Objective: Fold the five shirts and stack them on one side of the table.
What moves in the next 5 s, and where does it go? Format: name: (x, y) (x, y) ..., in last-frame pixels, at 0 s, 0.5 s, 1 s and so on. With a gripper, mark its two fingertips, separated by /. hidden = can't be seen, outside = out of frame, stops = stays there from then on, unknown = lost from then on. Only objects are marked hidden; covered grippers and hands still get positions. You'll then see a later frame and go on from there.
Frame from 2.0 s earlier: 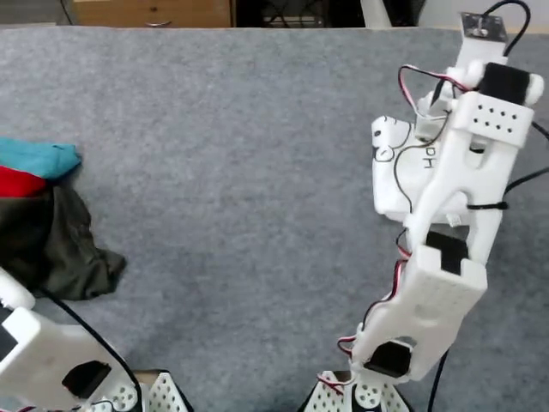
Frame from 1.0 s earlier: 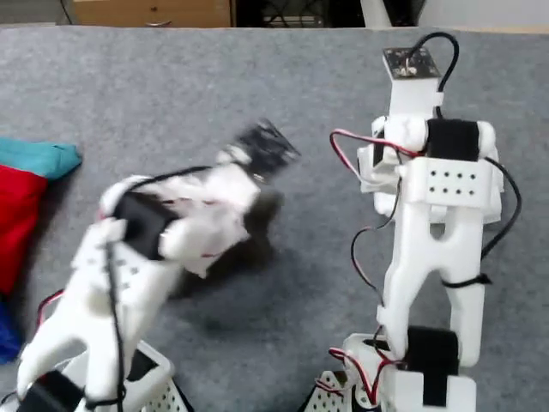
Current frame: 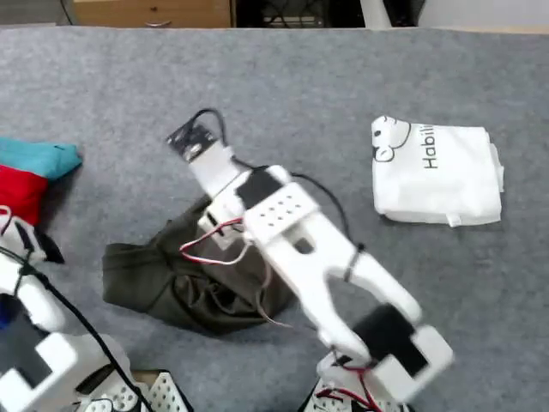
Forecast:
dark olive T-shirt: (208, 266) (214, 265) (228, 262) (240, 262) (255, 269) (255, 269) (255, 268) (276, 238) (302, 205) (312, 200) (292, 204)
left gripper: (64, 263)/(43, 268) (84, 265)/(65, 274) (116, 259)/(106, 274) (114, 258)/(104, 270) (33, 253)/(14, 266) outside outside outside (156, 225)/(146, 251) (235, 204)/(218, 220) (266, 191)/(248, 198)
right gripper: (220, 251)/(244, 240) (269, 244)/(279, 239) (350, 225)/(357, 223) (375, 252)/(384, 252) (331, 261)/(352, 257) (205, 276)/(223, 265) (150, 271)/(161, 263) (199, 189)/(206, 185) (271, 117)/(280, 115) (374, 100)/(389, 102) (425, 109)/(443, 113)

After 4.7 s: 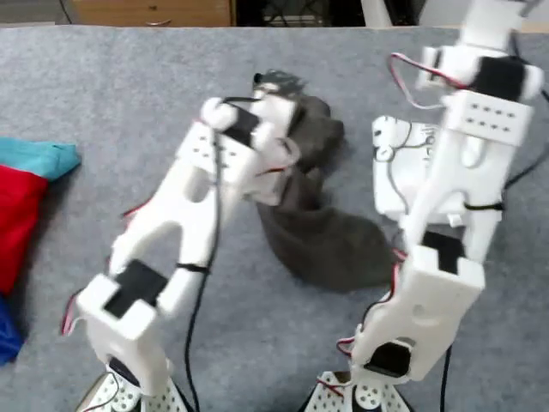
dark olive T-shirt: (313, 203) (278, 204) (243, 205) (207, 220) (171, 241) (173, 235) (231, 235) (237, 234) stops
left gripper: (287, 191)/(266, 199) (251, 191)/(236, 198) (215, 191)/(207, 196) (158, 221)/(152, 226) (93, 262)/(88, 268) (86, 278)/(67, 283) (122, 259)/(93, 268) (219, 270)/(191, 272) (230, 264)/(213, 261) (223, 239)/(215, 238) (174, 192)/(168, 196)
right gripper: (425, 99)/(444, 103) (425, 116)/(442, 120) (425, 133)/(441, 138) (334, 159)/(353, 159) (211, 189)/(235, 182) (239, 186)/(246, 184) (328, 210)/(335, 209) (345, 212)/(352, 210) (350, 212)/(356, 210) (352, 212)/(359, 210) (356, 214)/(363, 213)

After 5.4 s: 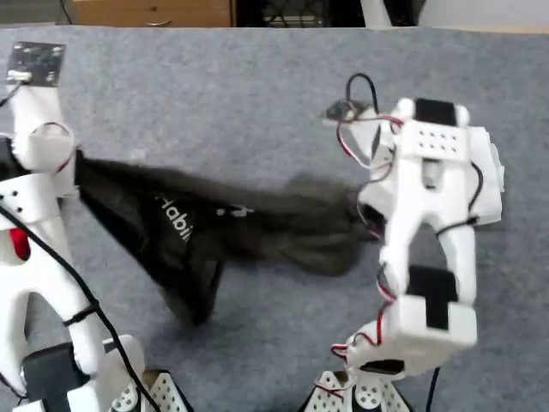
dark olive T-shirt: (223, 224) (227, 242) (230, 260) (232, 267) (232, 267) (232, 264) (231, 255) stops
left gripper: (82, 163)/(77, 170) (79, 212)/(74, 218) (75, 260)/(70, 266) (74, 280)/(69, 285) (74, 280)/(69, 285) (76, 275)/(71, 280) (87, 251)/(81, 257) (92, 242)/(86, 247) stops
right gripper: (372, 223)/(379, 221) (352, 227)/(365, 225) (332, 232)/(351, 229) (295, 214)/(317, 211) (289, 224)/(306, 222) (292, 212)/(300, 210) (284, 183)/(292, 181) (277, 169)/(291, 167) (272, 168)/(290, 166) (269, 170)/(287, 169) (268, 177)/(285, 175)

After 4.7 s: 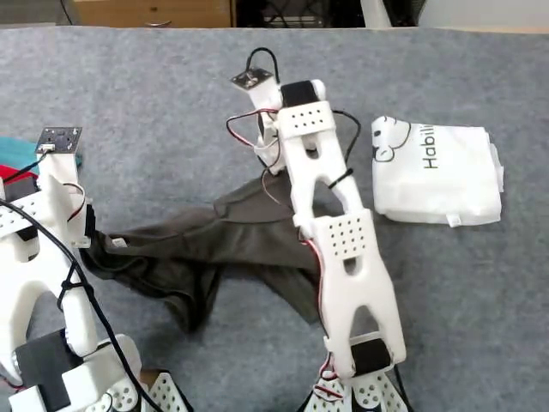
dark olive T-shirt: (231, 251) (231, 251) (231, 251) (231, 250) (221, 226) (237, 191) (246, 164) (233, 169) (220, 174) (211, 166) (205, 155)
left gripper: (92, 242)/(86, 247) (92, 242)/(86, 247) (92, 242)/(86, 247) (92, 243)/(86, 248) (70, 196)/(64, 201) outside outside outside (63, 96)/(57, 101) (56, 78)/(50, 83) (28, 66)/(22, 71)
right gripper: (269, 173)/(287, 172) (267, 180)/(284, 177) (267, 185)/(280, 181) (271, 180)/(278, 178) (269, 126)/(277, 124) (348, 63)/(359, 61) (400, 12)/(414, 10) (352, 10)/(364, 8) (304, 8)/(313, 5) (290, 4)/(299, 2) (305, 2)/(314, 0)

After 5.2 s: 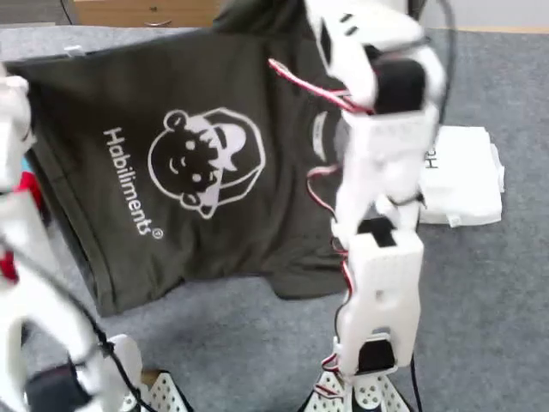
dark olive T-shirt: (203, 153) (232, 133) (219, 173) (216, 180) (218, 164) (235, 197) (243, 212) stops
left gripper: (12, 67)/(6, 72) outside (7, 99)/(2, 105) (22, 95)/(16, 101) (47, 90)/(41, 95) (92, 184)/(86, 190) (121, 257)/(114, 263) (126, 267)/(120, 272) (128, 282)/(119, 285) (118, 293)/(100, 293) (87, 276)/(66, 276)
right gripper: (312, 2)/(323, 0) (422, 0)/(446, 0) (367, 1)/(382, 0) (330, 2)/(341, 0) (304, 3)/(313, 0) (312, 96)/(319, 95) (350, 197)/(357, 195) (377, 224)/(384, 222) (374, 235)/(382, 234) (364, 245)/(380, 245) (347, 229)/(366, 228)

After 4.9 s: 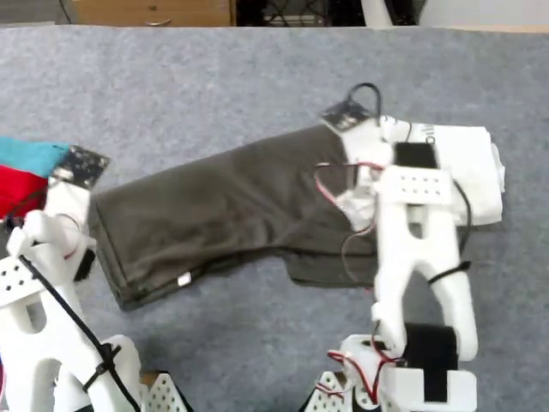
left gripper: (83, 279)/(63, 279) (101, 262)/(81, 265) (109, 257)/(89, 260) (111, 260)/(91, 263) (112, 263)/(93, 266) (114, 255)/(94, 259) (121, 224)/(100, 229) (132, 226)/(113, 234) (143, 227)/(125, 239) (144, 196)/(136, 204) (127, 194)/(120, 202)
right gripper: (353, 228)/(372, 228) (320, 231)/(339, 227) (308, 235)/(324, 230) (304, 254)/(319, 249) (299, 279)/(314, 273) (305, 270)/(321, 264) (312, 192)/(333, 189) (311, 167)/(331, 164) (310, 142)/(329, 139) (317, 148)/(335, 146) (335, 173)/(343, 172)

